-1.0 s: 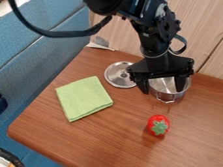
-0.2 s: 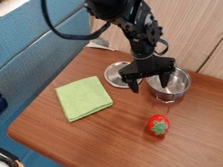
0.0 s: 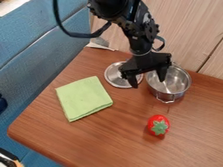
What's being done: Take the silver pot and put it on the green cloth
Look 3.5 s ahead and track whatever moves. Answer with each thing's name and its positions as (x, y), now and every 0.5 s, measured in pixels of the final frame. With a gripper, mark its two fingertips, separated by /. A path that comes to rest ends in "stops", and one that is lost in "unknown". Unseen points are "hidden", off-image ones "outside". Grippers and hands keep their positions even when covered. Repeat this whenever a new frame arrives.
silver pot: (169, 83) (169, 83) (170, 83) (172, 83) (160, 83) (129, 77) (103, 84) (82, 91)
black robot gripper: (136, 88)/(162, 82) (140, 88)/(164, 82) (147, 88)/(160, 87) (150, 88)/(157, 87) (138, 85)/(143, 84) (105, 81)/(109, 80) (79, 90)/(83, 88) (59, 99)/(64, 97)

